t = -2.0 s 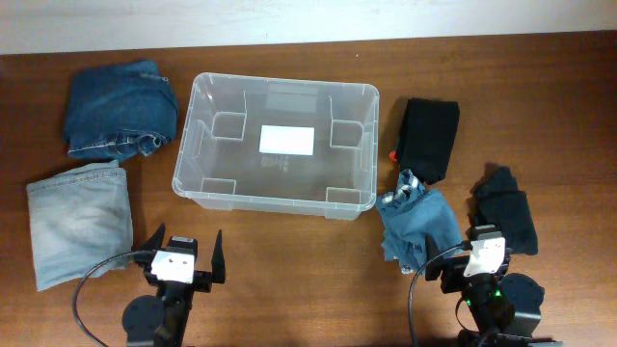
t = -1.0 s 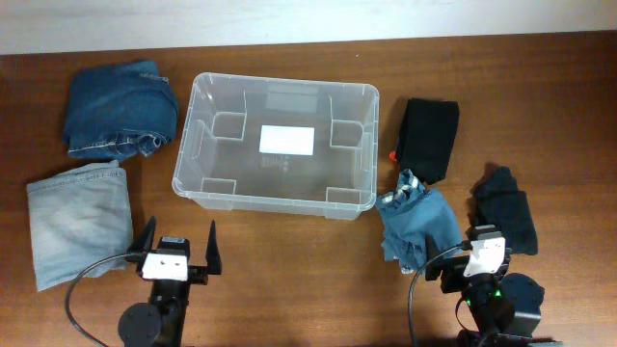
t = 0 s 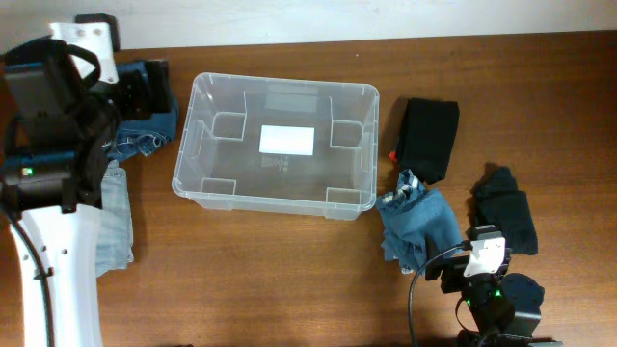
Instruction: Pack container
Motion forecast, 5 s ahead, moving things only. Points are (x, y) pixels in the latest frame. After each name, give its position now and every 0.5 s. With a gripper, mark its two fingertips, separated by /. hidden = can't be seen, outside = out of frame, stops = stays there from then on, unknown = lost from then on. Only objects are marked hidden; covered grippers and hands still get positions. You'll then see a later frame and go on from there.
folded light blue jeans: (80, 224) (80, 224) (80, 224) (80, 224) (86, 220) (53, 179) (156, 99) (297, 114) (311, 135) (289, 141) (268, 147)
robot's left gripper: (98, 68)/(159, 63) (36, 149)/(65, 115) (18, 264)/(43, 221) (33, 267)/(51, 233) (63, 243)/(65, 235) (30, 193)/(30, 190) (157, 90)/(158, 92) (274, 97)/(278, 97) (313, 112)/(318, 112) (258, 140)/(262, 139) (200, 157)/(221, 153)

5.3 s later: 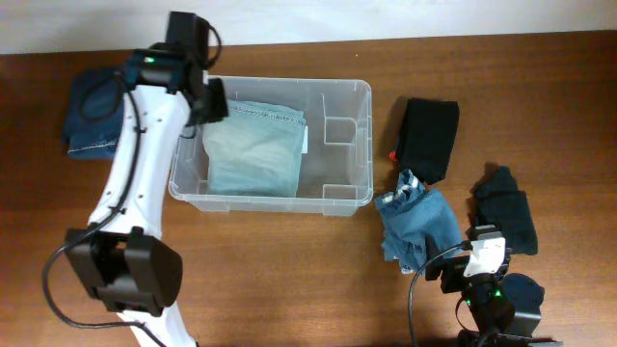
folded dark blue jeans: (121, 111) (121, 111) (121, 111) (121, 111) (124, 109) (131, 107) (104, 74) (187, 64) (299, 95) (302, 114) (237, 147)
robot's left gripper: (201, 114)/(215, 112) (228, 172)/(237, 173) (170, 55)/(213, 54) (36, 145)/(61, 118) (78, 139)/(93, 115) (100, 126)/(101, 124) (80, 93)/(82, 90) (171, 33)/(176, 31) (306, 89)/(313, 89) (269, 111)/(276, 110) (215, 141)/(222, 139)

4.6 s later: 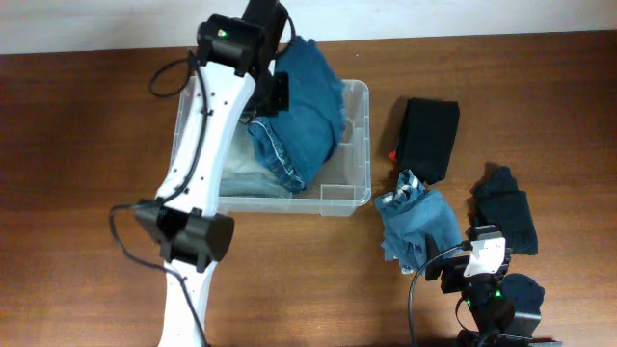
folded light blue jeans: (247, 153) (246, 154) (247, 155) (235, 160) (218, 166) hidden hidden hidden hidden hidden hidden
folded dark blue jeans: (298, 118) (245, 148) (284, 149) (272, 157) (236, 165) (225, 169) (220, 172) stops
clear plastic bin: (271, 146) (269, 147) (270, 147) (259, 153) (241, 160) (233, 163) (230, 165) stops
robot's left gripper: (263, 108)/(270, 107) (219, 149)/(226, 148) (316, 108)/(323, 107) (238, 158)/(244, 157) (162, 168)/(189, 163) (201, 159)/(202, 159) (195, 198)/(200, 197) (233, 164)/(251, 164) (227, 156)/(247, 157) (183, 161)/(210, 162) (182, 202)/(201, 197)

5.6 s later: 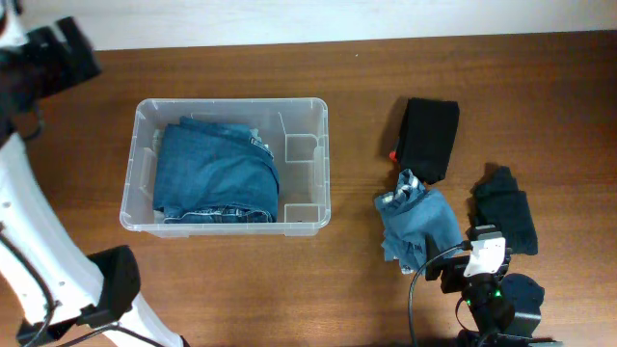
black garment with red trim: (427, 140) (427, 140) (427, 140) (427, 140) (427, 140) (430, 140) (416, 139) (409, 145) (264, 127) (268, 146) (281, 155)
robot's left gripper: (23, 72)/(86, 44) (6, 79)/(68, 47) stops
robot's right gripper: (428, 236)/(476, 229) (434, 222)/(483, 216) (435, 178)/(474, 183) (432, 86)/(467, 103) (418, 121)/(450, 142) (440, 140)/(470, 162) (413, 134)/(427, 143) (408, 132)/(413, 136) (260, 123)/(266, 123) (263, 138)/(268, 139) (276, 150)/(284, 150)

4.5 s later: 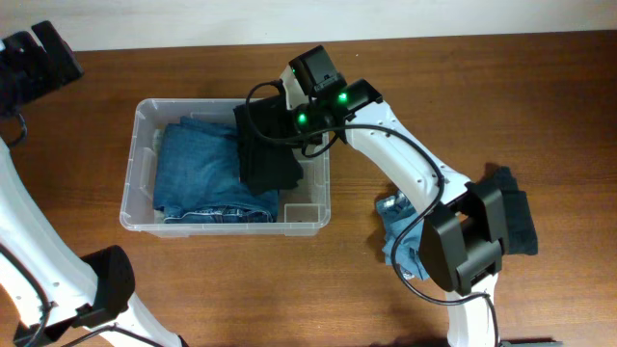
black garment with red trim: (268, 146) (281, 155) (281, 155) (288, 166) (291, 170) stops
robot's right gripper: (263, 138)/(268, 139) (276, 150)/(284, 150) (272, 141)/(291, 137) (280, 156)/(284, 154) (291, 171)/(295, 170) (274, 161)/(278, 160) (269, 158)/(292, 149) (442, 29)/(489, 49) (611, 34)/outside (589, 137)/outside (590, 142)/outside

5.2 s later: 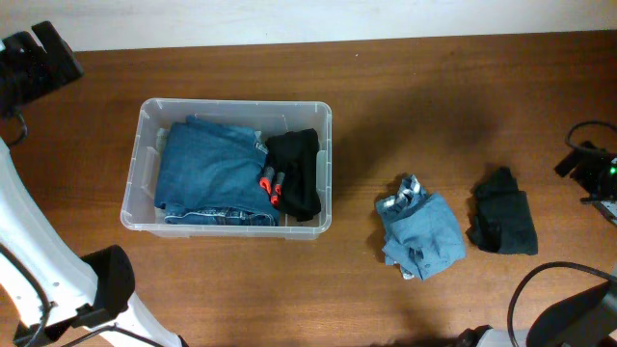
plain black garment: (504, 214) (504, 214) (503, 214) (497, 210) (475, 185) (399, 114) (339, 132) (291, 148) (292, 157) (291, 155) (290, 152)
robot's right gripper: (560, 167)/(597, 203) (597, 158)/outside (521, 195)/(547, 232) (502, 209)/(517, 234) (504, 208)/(505, 208) (365, 116)/(366, 116) (292, 142)/(296, 143) (318, 113)/(336, 112) (287, 155)/(287, 155) (273, 139)/(295, 130) (465, 102)/(509, 115)

